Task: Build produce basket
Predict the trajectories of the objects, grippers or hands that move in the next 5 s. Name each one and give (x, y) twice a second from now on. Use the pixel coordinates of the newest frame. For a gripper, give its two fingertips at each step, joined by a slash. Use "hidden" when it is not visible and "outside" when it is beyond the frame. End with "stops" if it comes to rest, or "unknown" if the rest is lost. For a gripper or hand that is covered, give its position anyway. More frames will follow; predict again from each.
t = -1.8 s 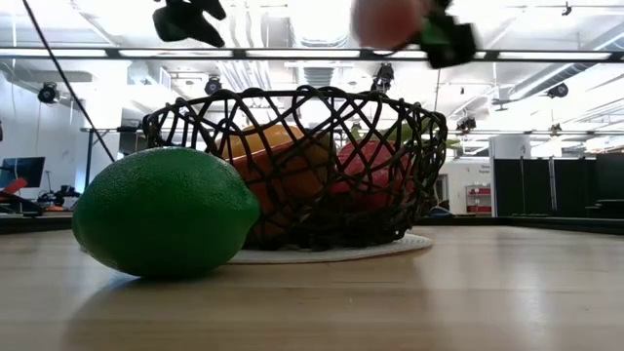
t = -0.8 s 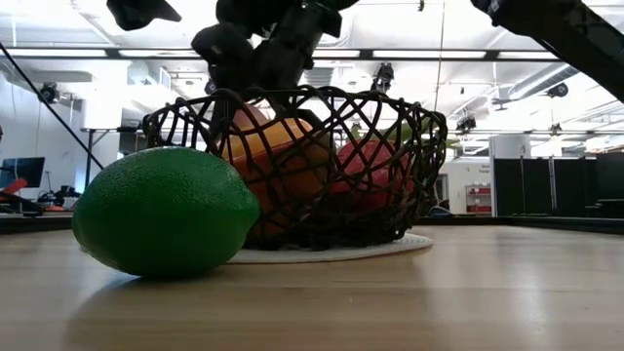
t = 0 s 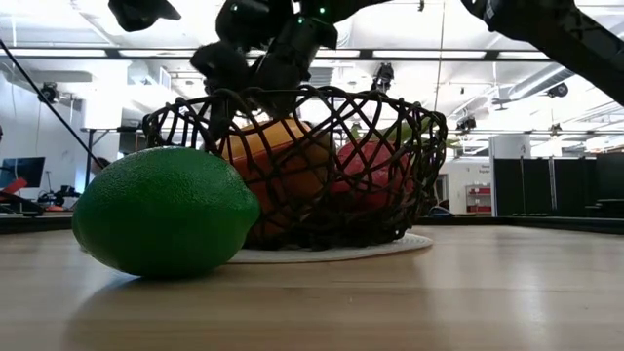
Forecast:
green lime: (165, 213) (165, 213) (165, 213) (165, 213) (165, 213) (170, 213) (175, 213) (183, 213) (203, 213) (206, 210) hidden
robot's left gripper: (180, 17)/outside (180, 17)/outside (173, 20)/outside (104, 32)/outside outside (30, 155)/outside (79, 205)/outside (152, 236)/(113, 222) (211, 237)/(223, 234) (234, 229)/(256, 219) outside
robot's right gripper: (211, 152)/(251, 181) (220, 143)/(257, 168) (249, 111)/(281, 129) (313, 76)/(337, 92) (399, 50)/(409, 77) (425, 54)/(433, 87) (426, 56)/(434, 90) stops

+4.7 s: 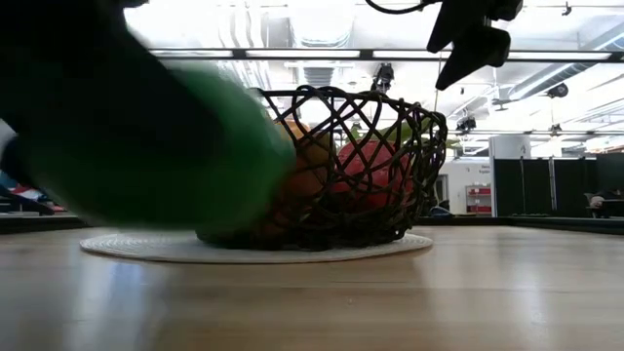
green lime: (156, 150) hidden (319, 20) (329, 91) (338, 121) (340, 124) (337, 130) stops
robot's left gripper: (220, 202)/(222, 157) outside (329, 45)/outside (337, 115)/(361, 95) (345, 149)/(369, 131) (348, 152)/(368, 128) (336, 139)/(351, 115) (303, 86)/(311, 52) (242, 53)/(248, 20) (234, 60)/(241, 26) (236, 58)/(244, 22)
robot's right gripper: (431, 57)/(439, 92) (430, 55)/(436, 90) (419, 31)/(427, 72) (417, 50)/(420, 85) (386, 86)/(394, 117) (385, 83)/(393, 114) (401, 84)/(407, 113) (468, 58)/(459, 96) (544, 15)/(525, 62) (575, 5)/(567, 21) (515, 22)/(515, 22)

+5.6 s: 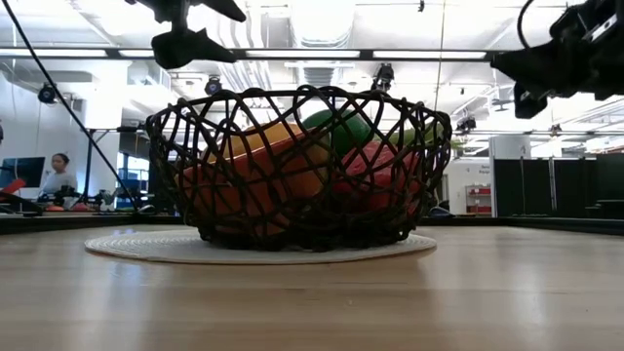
robot's left gripper: (235, 60)/(243, 23) (222, 60)/(230, 26) (210, 58)/(219, 25) (185, 50)/(186, 29) (149, 42)/(149, 41) (160, 56)/(160, 56) (155, 81)/(155, 81) (153, 102)/(153, 102) stops
robot's right gripper: (501, 77)/(501, 77) (509, 96)/(509, 96) (506, 102)/(506, 102) (502, 108)/(502, 108) stops

